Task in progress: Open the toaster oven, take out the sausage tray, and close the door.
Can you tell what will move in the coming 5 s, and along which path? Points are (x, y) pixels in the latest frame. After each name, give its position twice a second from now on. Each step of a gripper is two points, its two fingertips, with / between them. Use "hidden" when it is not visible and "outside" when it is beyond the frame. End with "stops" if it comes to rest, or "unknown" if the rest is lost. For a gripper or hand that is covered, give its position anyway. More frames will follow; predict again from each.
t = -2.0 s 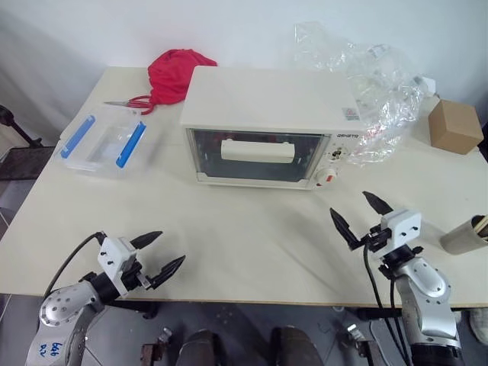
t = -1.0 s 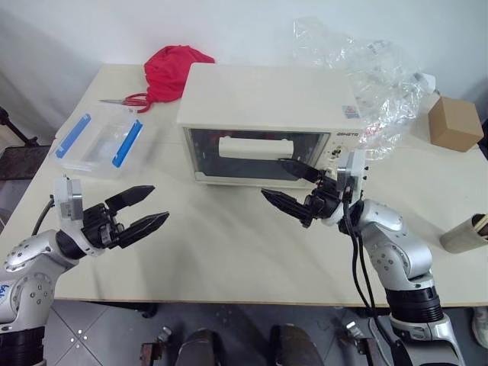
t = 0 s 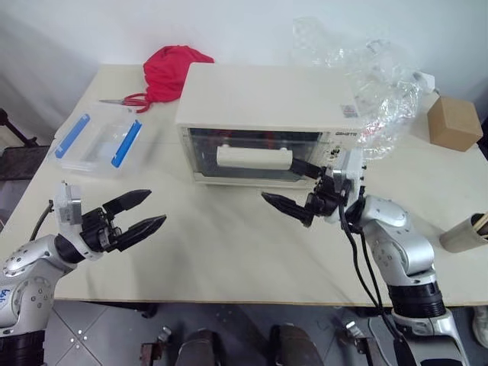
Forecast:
white toaster oven: (267, 124) (267, 124) (270, 124) (275, 125) (270, 124) (263, 124) (256, 124) (251, 124) (261, 127) (274, 131) (279, 133)
glass oven door with white handle: (254, 160) (254, 181) (255, 186) (256, 208) (250, 214) (244, 213) (240, 214) (237, 215) (246, 220) (259, 226) (264, 227)
metal baking tray: (252, 134) (252, 134) (255, 134) (259, 135) (255, 134) (248, 134) (241, 135) (237, 135) (246, 153) (259, 174) (265, 183)
red sausage: (219, 131) (220, 130) (222, 130) (226, 130) (222, 130) (215, 130) (208, 130) (203, 130) (212, 148) (225, 169) (230, 178)
red sausage: (228, 132) (229, 131) (231, 131) (235, 132) (231, 131) (224, 131) (217, 132) (213, 132) (222, 149) (235, 170) (240, 178)
red sausage: (269, 133) (269, 133) (271, 133) (275, 135) (272, 134) (265, 134) (259, 134) (255, 134) (264, 151) (278, 171) (284, 179)
left gripper: (151, 191)/(166, 216) (156, 147)/(165, 158) (205, 161)/(208, 165) (210, 193)/(213, 196) (203, 205)/(208, 210) (161, 194)/(179, 213) (161, 193)/(182, 213) (167, 194)/(187, 215) (168, 194)/(187, 212) (168, 195)/(187, 210) (178, 199)/(195, 213)
right gripper: (261, 193)/(279, 159) (265, 236)/(278, 194) (271, 242)/(279, 201) (341, 268)/(359, 234) (295, 199)/(313, 170) (257, 144)/(263, 142) (246, 139)/(250, 137) (239, 149)/(242, 146) (250, 171)/(252, 168) (265, 198)/(265, 193) (272, 207)/(270, 203)

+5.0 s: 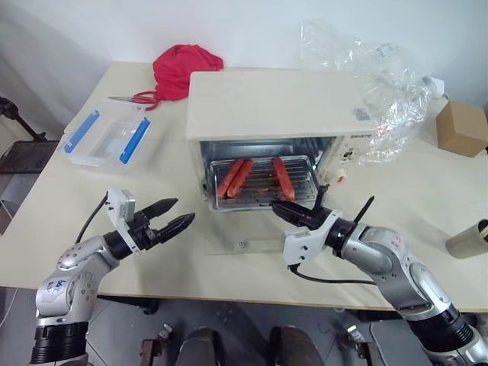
glass oven door with white handle: (264, 227) (264, 227) (262, 227) (262, 227) (262, 227) (262, 227) (262, 227) (262, 226) (261, 223) (260, 223) (263, 216)
metal baking tray: (265, 183) (271, 197) (271, 204) (265, 210) (264, 210) (261, 205) (262, 204) (256, 207) (220, 247) (165, 255) (142, 236)
red sausage: (230, 178) (233, 194) (233, 201) (225, 207) (224, 209) (245, 204) (242, 200) (242, 205) (202, 242) (142, 255) (124, 239)
red sausage: (240, 178) (244, 194) (245, 201) (237, 206) (236, 207) (256, 206) (252, 204) (252, 207) (212, 247) (155, 255) (137, 238)
red sausage: (284, 179) (288, 191) (291, 197) (286, 197) (282, 197) (278, 194) (291, 194) (286, 195) (254, 232) (195, 225) (161, 208)
left gripper: (178, 199)/(195, 213) (180, 194)/(196, 205) (194, 203)/(202, 204) (200, 201)/(203, 204) (220, 209)/(218, 213) (238, 207)/(235, 210) (237, 203)/(234, 208) (232, 207)/(230, 212) (192, 246)/(190, 251) (138, 265)/(139, 270) (122, 249)/(124, 254)
right gripper: (272, 207)/(270, 203) (280, 222)/(278, 217) (283, 229)/(281, 224) (280, 232)/(277, 227) (278, 231)/(275, 227) (275, 228)/(272, 223) (276, 228)/(273, 223) (276, 237)/(277, 211) (306, 246)/(316, 208) (345, 236)/(353, 223) (333, 229)/(337, 220)

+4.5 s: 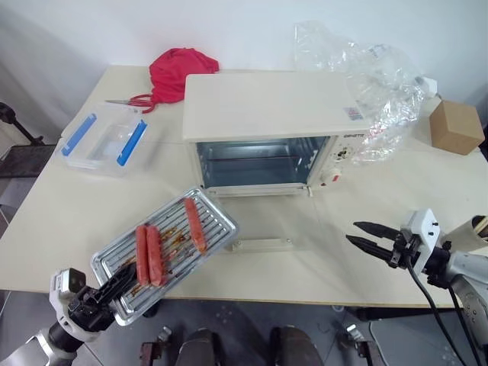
white toaster oven: (274, 133) (275, 133) (277, 133) (277, 133) (282, 133) (285, 132) (287, 131) (290, 129) (299, 129) (303, 130) (298, 130)
glass oven door with white handle: (260, 223) (263, 216) (266, 209) (267, 181) (270, 164) (273, 163) (275, 162) (276, 160) (284, 160) (288, 160) (283, 160)
metal baking tray: (165, 255) (142, 236) (119, 217) (118, 222) (147, 239) (182, 248) (209, 251) (236, 255) (261, 249) (269, 244) (267, 242)
red sausage: (142, 255) (124, 239) (106, 223) (104, 229) (135, 241) (173, 246) (198, 249) (223, 252) (246, 246) (256, 241) (253, 238)
red sausage: (155, 255) (137, 238) (119, 220) (116, 226) (147, 239) (185, 247) (209, 252) (233, 257) (255, 252) (264, 248) (260, 245)
red sausage: (195, 225) (161, 208) (127, 192) (124, 196) (162, 211) (207, 224) (242, 239) (276, 253) (295, 253) (303, 253) (300, 251)
left gripper: (138, 265)/(139, 270) (122, 249)/(124, 254) (106, 233)/(109, 237) (103, 238)/(107, 243) (132, 250)/(133, 255) (168, 257)/(167, 261) (191, 260)/(188, 264) (214, 264)/(210, 267) (236, 254)/(231, 257) (246, 247)/(241, 250) (230, 238)/(230, 248)
right gripper: (345, 236)/(353, 223) (333, 229)/(337, 220) (321, 222)/(320, 216) (326, 198)/(327, 193) (330, 230)/(332, 208) (336, 275)/(339, 229) (340, 288)/(345, 239) (345, 302)/(351, 250) (351, 312)/(358, 259) stops

